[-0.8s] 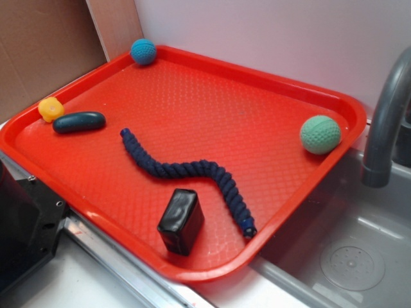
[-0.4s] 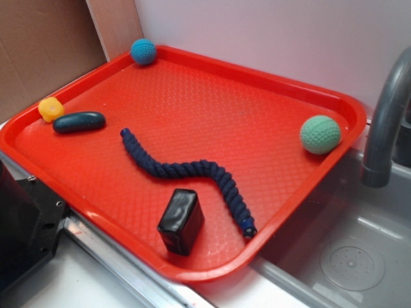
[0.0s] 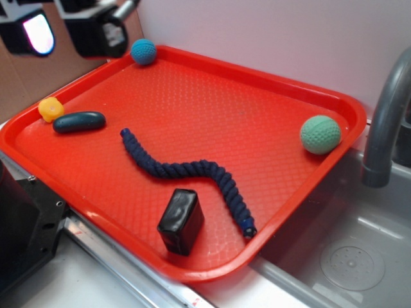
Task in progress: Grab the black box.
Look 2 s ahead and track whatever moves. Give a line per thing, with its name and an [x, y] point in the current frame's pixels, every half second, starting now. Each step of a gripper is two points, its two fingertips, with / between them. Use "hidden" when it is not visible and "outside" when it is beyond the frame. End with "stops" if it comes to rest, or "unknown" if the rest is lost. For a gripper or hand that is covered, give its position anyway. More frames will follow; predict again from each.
robot gripper: [42, 54]/[89, 56] [52, 64]/[105, 64] [96, 127]/[143, 137] [144, 197]/[186, 217] [164, 223]/[207, 244]

